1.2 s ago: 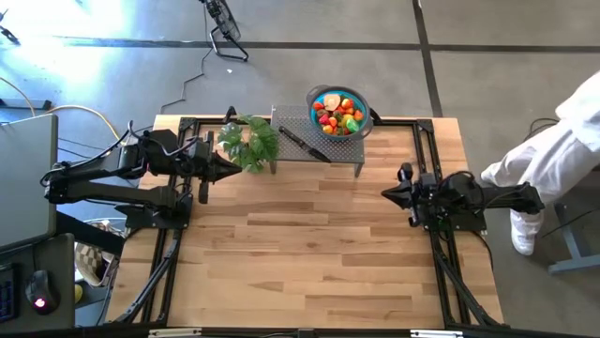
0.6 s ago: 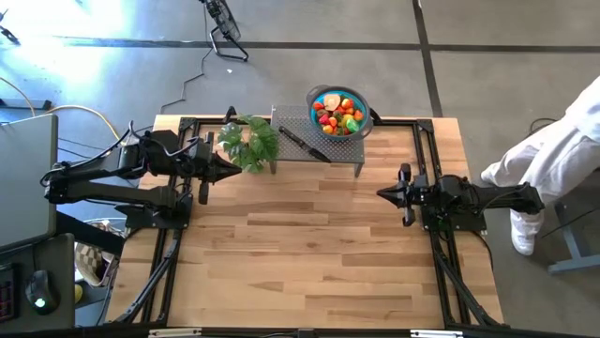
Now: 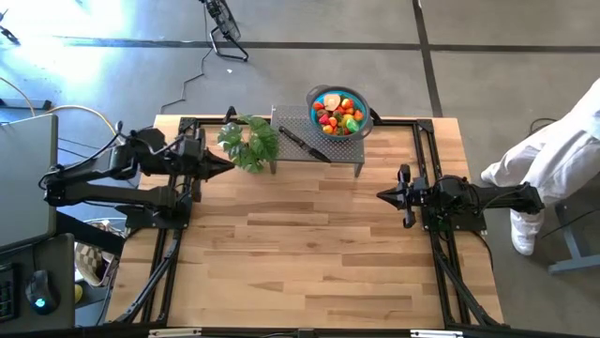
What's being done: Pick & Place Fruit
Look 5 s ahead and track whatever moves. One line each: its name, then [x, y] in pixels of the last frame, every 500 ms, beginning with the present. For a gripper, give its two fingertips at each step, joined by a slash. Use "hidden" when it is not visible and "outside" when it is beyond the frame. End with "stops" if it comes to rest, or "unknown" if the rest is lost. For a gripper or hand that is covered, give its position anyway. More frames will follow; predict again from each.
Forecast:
robot's left gripper: [236, 165]/[236, 166] [220, 162]/[220, 163] [210, 162]/[210, 163] [196, 162]/[196, 162] [179, 156]/[179, 157] [179, 157]/[179, 158] [207, 167]/[207, 167] [226, 175]/[226, 176] [235, 187]/[235, 187] stops

